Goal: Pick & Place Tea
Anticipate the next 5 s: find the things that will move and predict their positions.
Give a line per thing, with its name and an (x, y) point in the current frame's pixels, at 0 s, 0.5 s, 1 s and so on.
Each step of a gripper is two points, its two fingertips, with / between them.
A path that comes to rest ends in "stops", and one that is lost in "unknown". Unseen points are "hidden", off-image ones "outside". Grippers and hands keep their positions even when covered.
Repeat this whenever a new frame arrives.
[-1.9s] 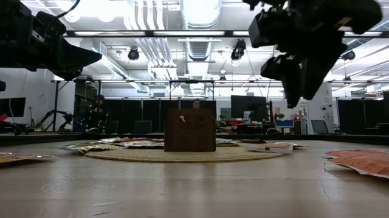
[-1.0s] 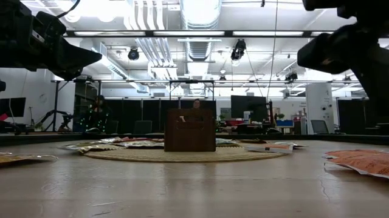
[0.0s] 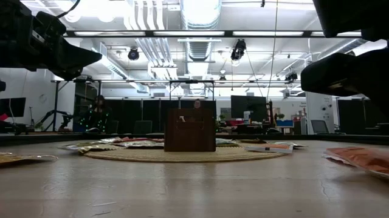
orange and white Tazo tea packet: (373, 162) (374, 161) (350, 123) (300, 67) (237, 71) (228, 100) (247, 141) (250, 149) stops
robot's right gripper: outside outside (374, 77)/(374, 77) (275, 11)/(275, 11) (227, 38)/(227, 38) (197, 61)/(197, 61) (197, 66)/(197, 66) (239, 71)/(234, 75) (290, 107)/(264, 107) (282, 124)/(255, 118) (294, 146)/(265, 136)

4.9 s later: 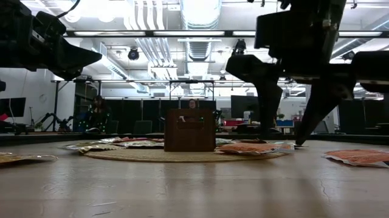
orange and white Tazo tea packet: (250, 149) (248, 148) (245, 148) (233, 138) (228, 133) (221, 120) (201, 85) (186, 65) (191, 75) (196, 85) (195, 93)
robot's right gripper: (296, 142)/(266, 134) (293, 157)/(266, 146) (275, 152)/(268, 149) (264, 138)/(264, 138) (256, 119)/(256, 119) (248, 101)/(248, 101) (229, 62)/(229, 62) (199, 51)/(199, 51) (199, 65)/(199, 65) (201, 70)/(201, 70) (197, 71)/(197, 71)

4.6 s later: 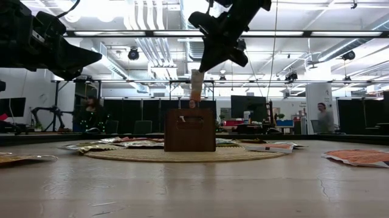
orange and white Tazo tea packet: (196, 87) (195, 94) (194, 102) (194, 109) (194, 116) (190, 128) stops
robot's right gripper: (201, 71)/(201, 71) (195, 72)/(195, 72) (194, 84)/(194, 84) (196, 95)/(196, 95) (197, 96)/(197, 96) (198, 97)/(201, 99) (195, 91)/(202, 95) (243, 103)/(245, 106) (256, 106)/(254, 109) (269, 102)/(264, 110) (282, 141)/(277, 140)

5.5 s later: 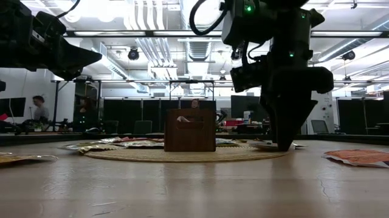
orange and white Tazo tea packet: (270, 145) (269, 148) (269, 148) (273, 146) (253, 131) (227, 116) (214, 115) (200, 113) (192, 115) (193, 122) (194, 127)
robot's right gripper: (283, 149)/(277, 146) (278, 140)/(273, 140) (276, 141)/(272, 140) (281, 152)/(278, 151) (269, 137)/(269, 137) (216, 79)/(216, 79) (188, 70)/(188, 70) (192, 90)/(192, 90) (194, 98)/(194, 98) (196, 102)/(197, 102) (191, 99)/(198, 104)

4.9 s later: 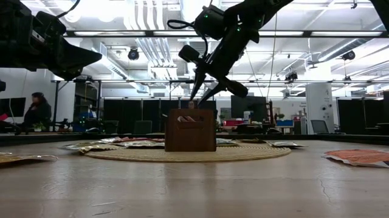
robot's right gripper: (191, 99)/(197, 103) (189, 96)/(197, 101) (188, 92)/(190, 94) (183, 85)/(183, 85) (173, 100)/(173, 100) (176, 106)/(176, 106) (174, 106)/(174, 106) (175, 114)/(175, 114) (188, 108)/(188, 108) (194, 111)/(194, 111) (197, 114)/(197, 114)

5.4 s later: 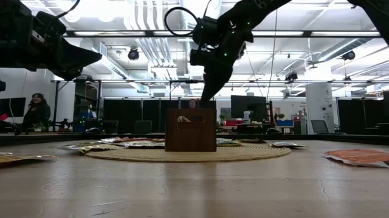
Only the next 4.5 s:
robot's right gripper: (202, 103)/(202, 103) (209, 109)/(209, 109) (217, 112)/(217, 112) (209, 113)/(209, 113) (197, 111)/(197, 111) (208, 112)/(208, 112) (203, 98)/(203, 98) (226, 70)/(226, 70) (296, 74)/(293, 76) (379, 94)/(346, 104)

